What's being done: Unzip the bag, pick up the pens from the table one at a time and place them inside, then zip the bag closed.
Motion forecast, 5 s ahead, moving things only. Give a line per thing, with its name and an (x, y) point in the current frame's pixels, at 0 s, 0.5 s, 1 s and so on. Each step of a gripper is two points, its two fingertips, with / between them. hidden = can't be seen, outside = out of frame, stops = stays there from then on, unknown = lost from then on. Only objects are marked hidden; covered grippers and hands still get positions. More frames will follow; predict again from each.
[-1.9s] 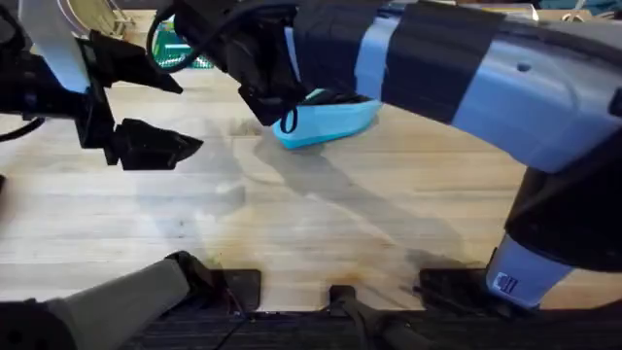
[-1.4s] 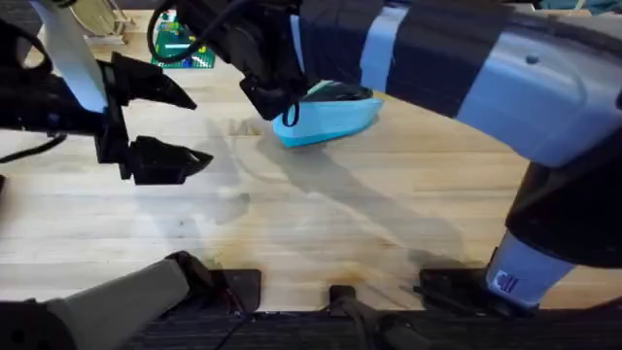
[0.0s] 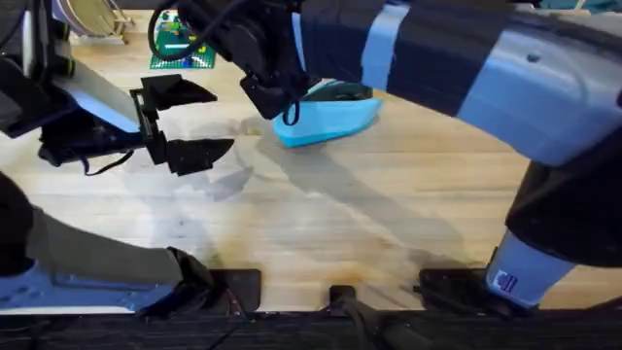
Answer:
robot's left gripper: (211, 98)/(227, 136) (226, 90)/(241, 129) (246, 94)/(257, 132) (259, 96)/(269, 133) (273, 102)/(279, 138) (273, 101)/(279, 138) (273, 102)/(279, 138) (273, 102)/(279, 139) (273, 104)/(279, 139) (272, 101)/(277, 126) (282, 103)/(285, 130)

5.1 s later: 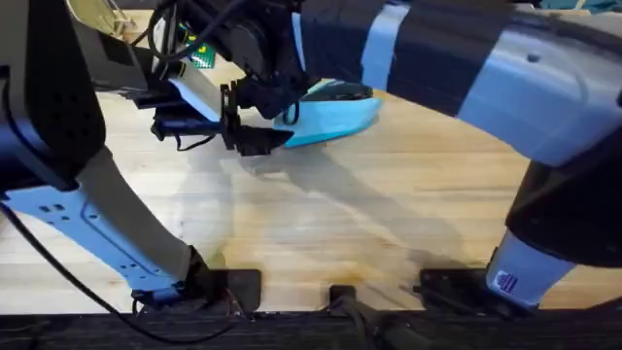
robot's left gripper: (285, 104)/(288, 130) (282, 113)/(282, 114) stops
robot's right gripper: (285, 93)/(285, 93) (284, 95)/(284, 95) (284, 95)/(284, 95) (293, 91)/(293, 91) (313, 84)/(313, 84) (339, 74)/(339, 74) (357, 70)/(357, 70) (370, 67)/(370, 67) (374, 65)/(374, 65) (377, 64)/(378, 64) (422, 65)/(422, 65)

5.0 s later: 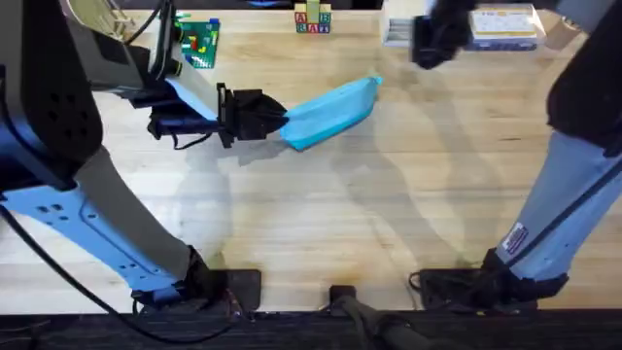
robot's left gripper: (283, 115)/(283, 115) (283, 115)/(283, 115) (283, 115)/(283, 115) (283, 115)/(283, 115) (283, 115)/(283, 115) (283, 115)/(283, 115) (281, 96)/(285, 134) (281, 98)/(285, 134) (267, 67)/(273, 112) (246, 65)/(254, 118) (226, 78)/(245, 116)
robot's right gripper: (422, 65)/(422, 65) (432, 72)/(432, 72) (458, 22)/(459, 22) (442, 22)/(442, 22) (430, 77)/(431, 77) (388, 93)/(450, 78) stops

